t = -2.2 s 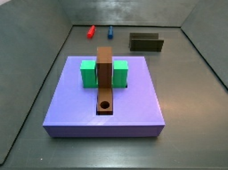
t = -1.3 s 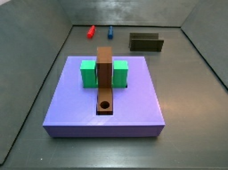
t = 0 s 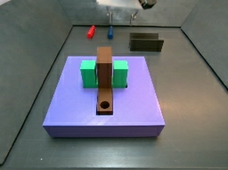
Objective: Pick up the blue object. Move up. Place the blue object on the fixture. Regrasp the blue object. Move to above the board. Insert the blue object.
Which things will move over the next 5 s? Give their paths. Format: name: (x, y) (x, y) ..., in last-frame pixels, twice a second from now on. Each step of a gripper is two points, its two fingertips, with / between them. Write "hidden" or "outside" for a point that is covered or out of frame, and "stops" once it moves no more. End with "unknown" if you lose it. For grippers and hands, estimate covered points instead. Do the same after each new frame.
blue peg: (110, 33) (110, 33) (110, 33) (110, 33) (110, 33) (110, 33) (109, 31) (109, 25) (115, 20) (129, 18) (143, 16)
gripper: (130, 25)/(111, 23) (124, 31)/(106, 30) (122, 35)/(103, 34) (120, 37)/(102, 37) (115, 37)/(106, 36) (113, 37)/(105, 37) (112, 36)/(104, 35) (112, 26)/(103, 26) (119, 24)/(110, 25) (134, 22)/(124, 23) (148, 17)/(136, 19)

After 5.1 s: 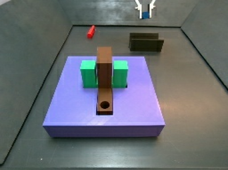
blue peg: (145, 16) (147, 20) (149, 24) (150, 28) (148, 32) (148, 34) (148, 35) stops
gripper: (150, 17)/(139, 18) (160, 16)/(148, 17) (160, 21)/(149, 22) (157, 27)/(147, 29) (155, 31)/(144, 32) (154, 33)/(144, 35) (153, 35)/(143, 37) (160, 34)/(137, 38) (164, 23)/(140, 28) (170, 18)/(146, 23) (170, 15)/(146, 19)

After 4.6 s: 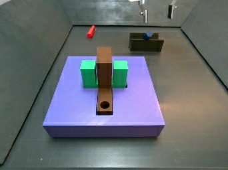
blue peg: (147, 36) (147, 36) (147, 36) (147, 36) (147, 36) (148, 36) (148, 36) (148, 37) (149, 36) (149, 35) (155, 11)
gripper: (170, 17)/(146, 22) (170, 14)/(146, 18) (169, 14)/(145, 16) (170, 15)/(145, 18) (166, 24)/(143, 25) (162, 34)/(140, 36) (161, 35)/(139, 36) (155, 35)/(145, 35) (154, 33)/(144, 34) (156, 33)/(146, 34) (161, 9)/(149, 10)

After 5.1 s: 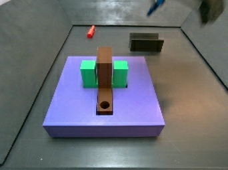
blue peg: (157, 5) hidden hidden hidden hidden (98, 8) (100, 22) (104, 46) (107, 70) (104, 79) (101, 83)
gripper: outside/(151, 0) outside outside outside outside outside outside (116, 48)/(90, 49) (121, 64)/(97, 63) (114, 70)/(92, 68) (110, 77)/(89, 75)

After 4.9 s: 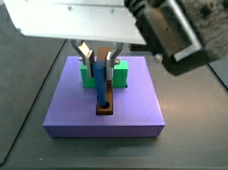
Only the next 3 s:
blue peg: (100, 83) (102, 84) (103, 84) (102, 86) (102, 88) (104, 91) (105, 93)
gripper: (111, 76)/(89, 74) (112, 77)/(90, 75) (114, 77)/(92, 75) (113, 78)/(91, 76) (113, 81)/(91, 79) (117, 86)/(97, 84) (115, 88)/(96, 86)

